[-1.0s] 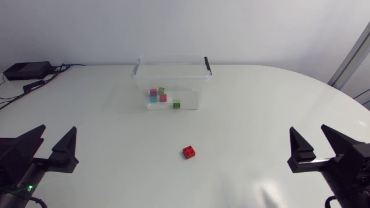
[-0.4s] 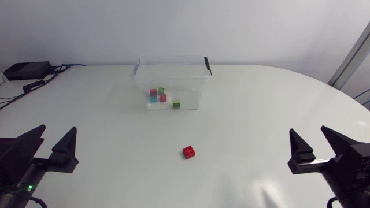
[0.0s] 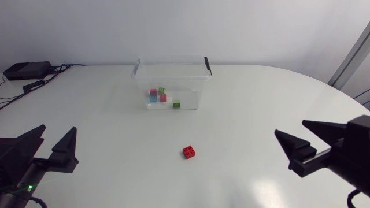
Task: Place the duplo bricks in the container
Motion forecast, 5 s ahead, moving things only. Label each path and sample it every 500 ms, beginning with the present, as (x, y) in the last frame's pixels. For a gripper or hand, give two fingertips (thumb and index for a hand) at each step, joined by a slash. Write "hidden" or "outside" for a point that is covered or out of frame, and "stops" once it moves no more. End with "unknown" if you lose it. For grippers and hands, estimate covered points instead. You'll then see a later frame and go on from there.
red duplo brick: (189, 152) (189, 152) (203, 132) (185, 155) (156, 190) (161, 177) (173, 143) (180, 122) (180, 122) hidden (180, 123)
clear plastic ruler: hidden (238, 181) (271, 170) (272, 154) (321, 187) (312, 191) (290, 181) (295, 171) (316, 176) hidden hidden
human hand: outside (267, 185)/(256, 183) (290, 183)/(281, 177) (298, 165)/(289, 160) (349, 191)/(339, 188) (341, 192)/(330, 190) (318, 188)/(306, 185) (323, 182)/(310, 178) (345, 185)/(331, 182) outside outside
robot's right gripper: (269, 135)/(297, 126) (231, 164)/(252, 148) (211, 164)/(230, 149) (201, 152)/(220, 140) (194, 163)/(210, 147) (172, 195)/(186, 168) (160, 203)/(175, 178) (172, 159)/(188, 142) (178, 141)/(192, 128) (174, 135)/(188, 124) (174, 130)/(187, 121)

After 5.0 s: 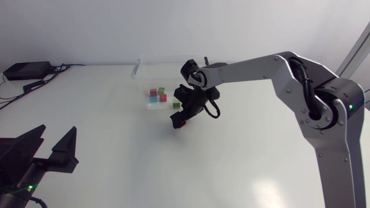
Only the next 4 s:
red duplo brick: (180, 123) (177, 124) (184, 111) (202, 78) (204, 57) (193, 51) (169, 93) stops
robot's right gripper: (174, 130)/(187, 121) (177, 128)/(182, 125) (182, 131)/(187, 128) (202, 88)/(209, 85) (204, 62)/(212, 61) (195, 63)/(203, 61) (191, 58)/(216, 54) (230, 66)/(259, 62) (267, 98)/(298, 93)

